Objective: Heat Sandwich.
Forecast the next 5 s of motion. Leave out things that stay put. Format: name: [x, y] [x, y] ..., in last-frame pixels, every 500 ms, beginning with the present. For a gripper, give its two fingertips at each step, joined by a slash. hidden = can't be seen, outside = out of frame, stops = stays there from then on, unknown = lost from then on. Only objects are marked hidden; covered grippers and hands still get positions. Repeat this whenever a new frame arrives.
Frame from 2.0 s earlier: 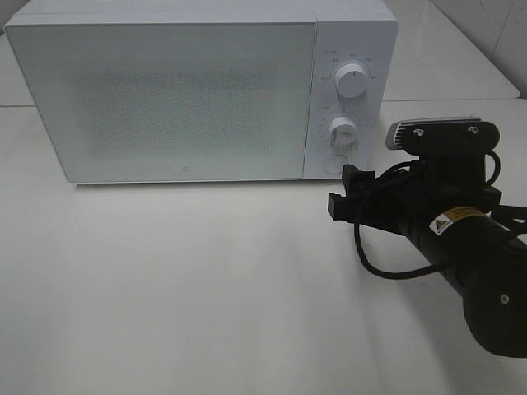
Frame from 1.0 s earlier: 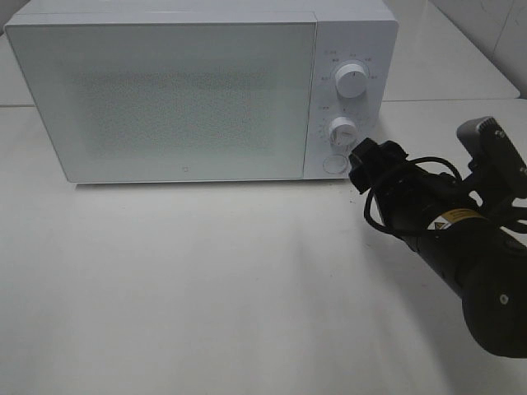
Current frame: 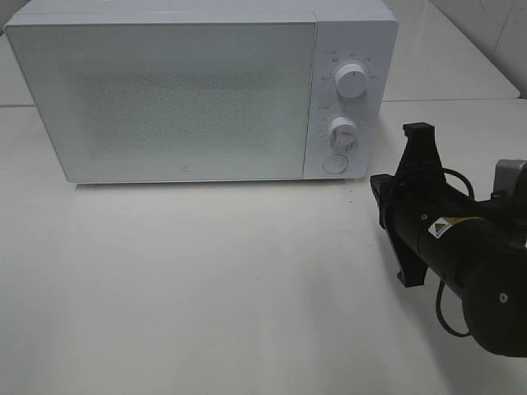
white microwave door: [171, 102] [171, 102] [171, 102] [171, 102] [171, 102] [171, 102] [171, 102] [171, 105] [142, 146] [112, 180] [100, 189]
right gripper: [373, 178]/[374, 184] [372, 188]/[373, 193] [362, 180]/[362, 185] [351, 172]/[351, 177] [340, 164]/[340, 169] [334, 163]/[334, 168] [331, 161]/[331, 166] stops

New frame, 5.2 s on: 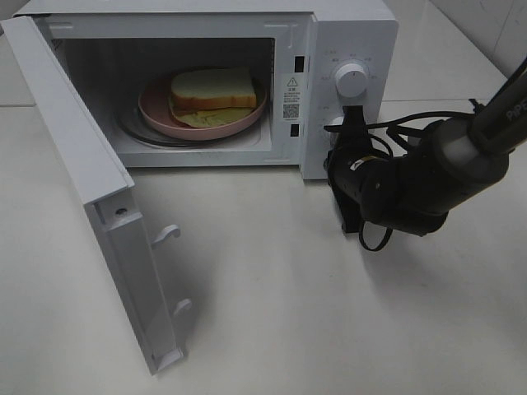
right gripper: [330, 160]/[330, 165] [343, 158]/[343, 163] [346, 173]/[348, 179] [338, 195]/[342, 201] [332, 227]/[340, 232] [376, 246]/[387, 255] [393, 252]/[403, 260] [402, 250]/[408, 267] [406, 225]/[399, 259] [367, 182]/[358, 212] [304, 146]/[296, 175]

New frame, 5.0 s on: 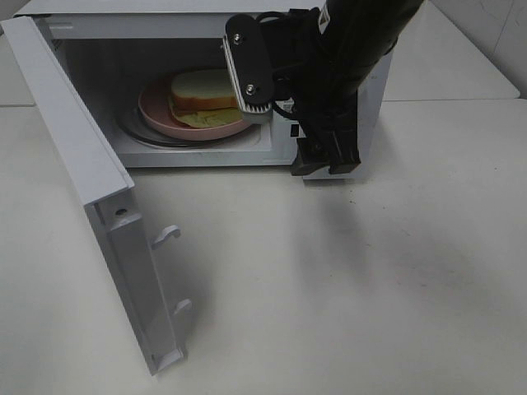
pink plate: [203, 105] [203, 105] [203, 105] [203, 105] [203, 105] [204, 99] [203, 102] [199, 104] [195, 115] [198, 139] [222, 156]
sandwich: [212, 97] [212, 97] [212, 97] [212, 97] [212, 97] [213, 93] [212, 96] [208, 98] [203, 109] [208, 132] [232, 147]
right gripper: [300, 144]/[292, 173] [264, 138]/[259, 164] [238, 135]/[234, 160] [217, 132]/[213, 158] [221, 126]/[219, 149] [222, 132]/[222, 141] [220, 137]/[221, 146] [222, 139]/[224, 149] [231, 148]/[233, 157] [244, 169]/[247, 177] [276, 185]/[279, 194]

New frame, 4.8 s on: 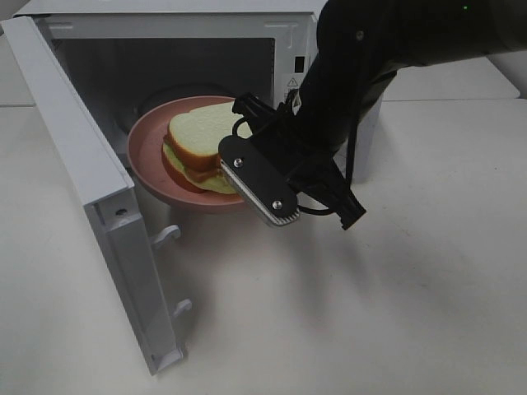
pink plate: [206, 154] [246, 158] [306, 189] [369, 206] [444, 209] [503, 212] [516, 229] [525, 243] hidden hidden [525, 226]
sandwich: [216, 146] [257, 149] [317, 178] [381, 196] [457, 200] [511, 196] hidden hidden hidden hidden hidden
right gripper: [256, 183]/[259, 191] [307, 188]/[310, 197] [377, 222]/[380, 232] [439, 243]/[443, 253] [492, 257]/[496, 266] [521, 262]/[525, 272] [523, 256]/[525, 265] [524, 250]/[525, 259] [524, 244]/[525, 253] [524, 238]/[525, 247] [518, 238]/[520, 248]

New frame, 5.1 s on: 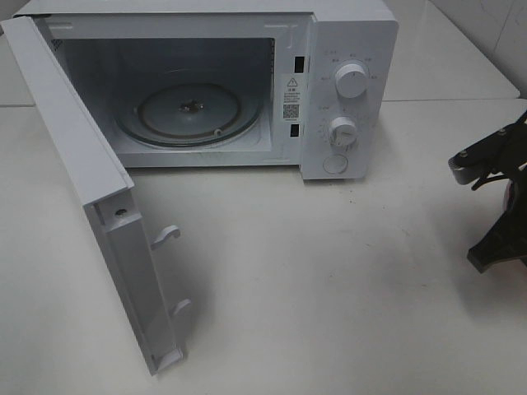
pink plate: [525, 226] [525, 239] stops
right gripper: [516, 239]/[519, 249] [501, 262]/[499, 272] [504, 260]/[497, 275] [504, 255]/[478, 267] [520, 254]/[489, 271] outside outside outside outside outside outside

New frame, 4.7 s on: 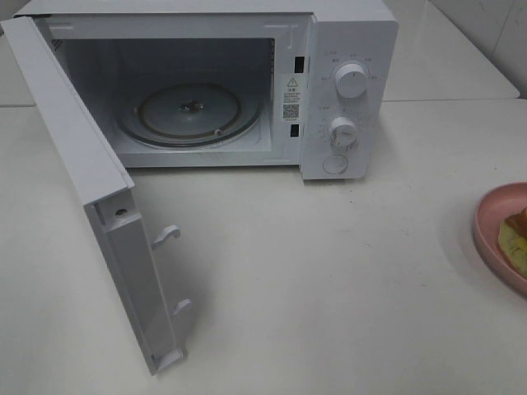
white microwave door: [100, 189] [100, 189] [100, 189] [100, 189] [100, 189] [100, 189] [100, 189] [100, 189] [107, 183] [138, 151] [170, 118]

